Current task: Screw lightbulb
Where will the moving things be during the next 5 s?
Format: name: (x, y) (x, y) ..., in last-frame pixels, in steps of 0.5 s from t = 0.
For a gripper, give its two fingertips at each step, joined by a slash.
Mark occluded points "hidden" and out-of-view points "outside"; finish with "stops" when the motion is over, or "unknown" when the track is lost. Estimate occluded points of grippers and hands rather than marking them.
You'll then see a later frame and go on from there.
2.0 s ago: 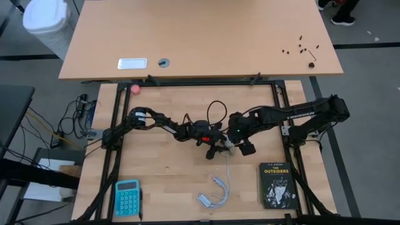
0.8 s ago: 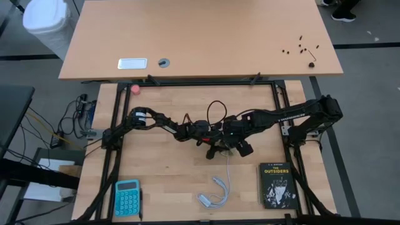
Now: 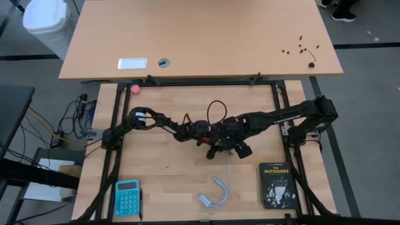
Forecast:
robot's right gripper: (234, 148)/(229, 138) (232, 147)/(227, 138) (230, 148)/(225, 138) (229, 146)/(228, 135) (226, 143)/(228, 133) (227, 141)/(229, 131) (226, 139)/(227, 129) (228, 139)/(230, 126) (226, 140)/(228, 128) (225, 137)/(227, 124) (234, 126)/(239, 113)

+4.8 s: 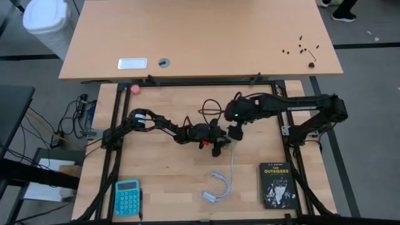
robot's right gripper: (229, 128)/(232, 116) (238, 135)/(243, 123) (232, 140)/(236, 129) (225, 139)/(228, 128) (225, 138)/(228, 129) (226, 137)/(228, 131) (223, 138)/(225, 132) (225, 141)/(227, 135) (228, 146)/(231, 135) (230, 143)/(233, 131) (231, 140)/(235, 128)

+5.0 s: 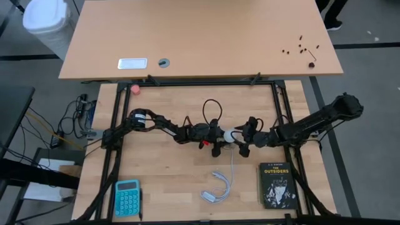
robot's right gripper: (231, 140)/(235, 128) (231, 143)/(235, 131) (234, 148)/(237, 137) (231, 144)/(235, 133) (232, 141)/(237, 129) (232, 146)/(235, 133) (230, 143)/(232, 129) stops

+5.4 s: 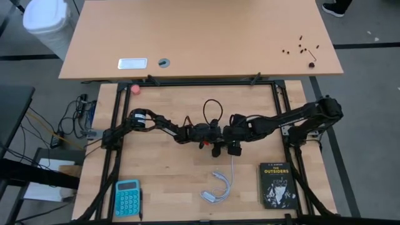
robot's right gripper: (228, 142)/(230, 130) (228, 142)/(231, 131) (229, 139)/(232, 128) (229, 140)/(232, 129) (229, 140)/(232, 129) (230, 140)/(233, 129) (233, 140)/(236, 129) (235, 140)/(238, 129) (234, 142)/(238, 131) (236, 145)/(241, 134) (231, 146)/(234, 135)

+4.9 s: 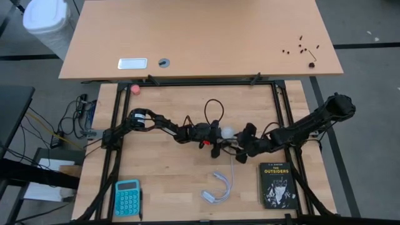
robot's left gripper: (230, 139)/(230, 146) (229, 145)/(228, 152) (229, 145)/(228, 152) (228, 147)/(227, 154) (228, 148)/(227, 155) (228, 147)/(227, 155) (228, 144)/(227, 151) (228, 138)/(229, 145) stops
robot's right gripper: (230, 146)/(234, 136) (232, 150)/(233, 138) (240, 149)/(241, 139) (236, 146)/(237, 136) (226, 150)/(226, 139) (221, 149)/(221, 139) (223, 146)/(224, 139) (225, 139)/(227, 133) (223, 138)/(225, 131) (227, 141)/(230, 130) (226, 142)/(229, 130)

